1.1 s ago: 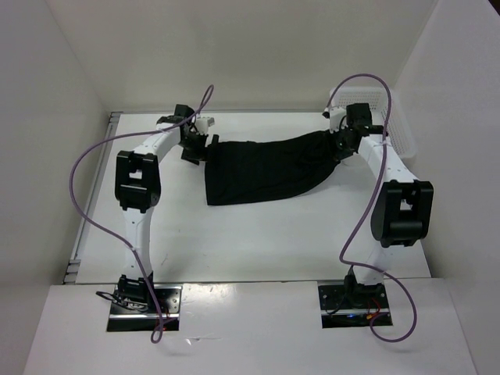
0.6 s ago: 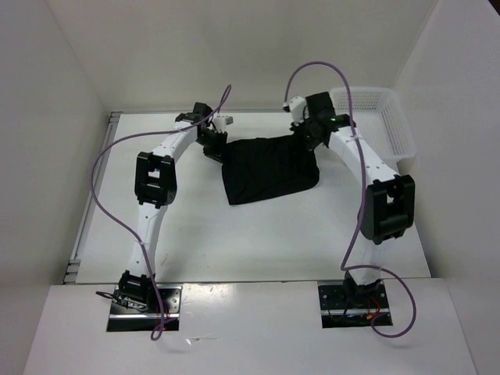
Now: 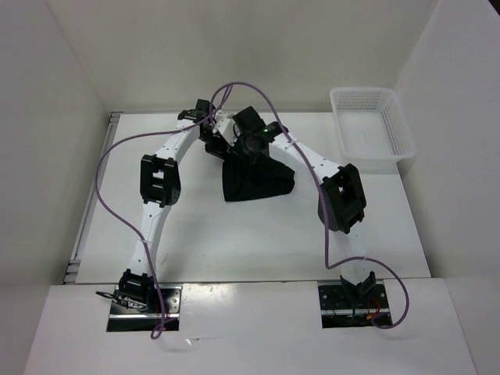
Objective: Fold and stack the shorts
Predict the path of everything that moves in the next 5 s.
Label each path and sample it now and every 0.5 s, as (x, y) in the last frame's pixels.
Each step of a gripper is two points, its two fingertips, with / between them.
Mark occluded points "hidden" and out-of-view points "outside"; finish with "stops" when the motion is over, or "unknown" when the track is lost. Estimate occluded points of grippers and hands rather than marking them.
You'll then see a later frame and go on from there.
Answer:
black shorts: (255, 173) (250, 173) (249, 171) (250, 170) (247, 168) stops
robot's left gripper: (228, 160)/(228, 160) (223, 158)/(224, 158) (188, 144)/(206, 145) (232, 136)/(249, 143) (218, 152)/(234, 157) (227, 155)/(227, 155) (210, 155)/(228, 159) (192, 152)/(211, 155) (137, 163)/(159, 160) (178, 168)/(197, 169) (207, 175)/(225, 180)
robot's right gripper: (247, 157)/(247, 157) (231, 172)/(233, 167) (214, 160)/(218, 149) (277, 166)/(282, 160) (272, 174)/(276, 167) (267, 181)/(271, 174) (270, 193)/(272, 190) (270, 157)/(280, 143) (352, 123)/(378, 118) (323, 128)/(340, 120) (276, 136)/(288, 132)

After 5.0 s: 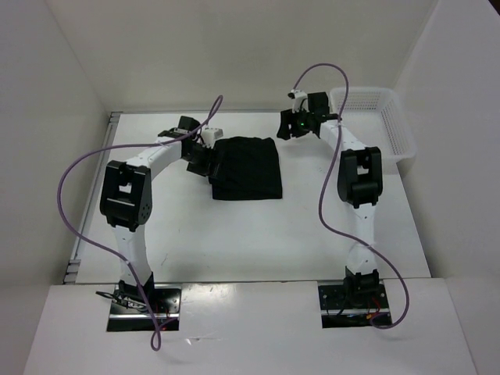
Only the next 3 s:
robot's left gripper: (207, 175)/(225, 180) (216, 179)/(224, 181) (221, 184)/(221, 184) (214, 190)/(223, 191) (197, 172)/(214, 173) (120, 141)/(145, 139) (113, 145)/(139, 143)
robot's right gripper: (276, 136)/(288, 132) (261, 140)/(270, 139) (271, 137)/(271, 137) (266, 136)/(276, 135) (270, 115)/(287, 113) (377, 86)/(404, 87) (388, 107)/(418, 108)

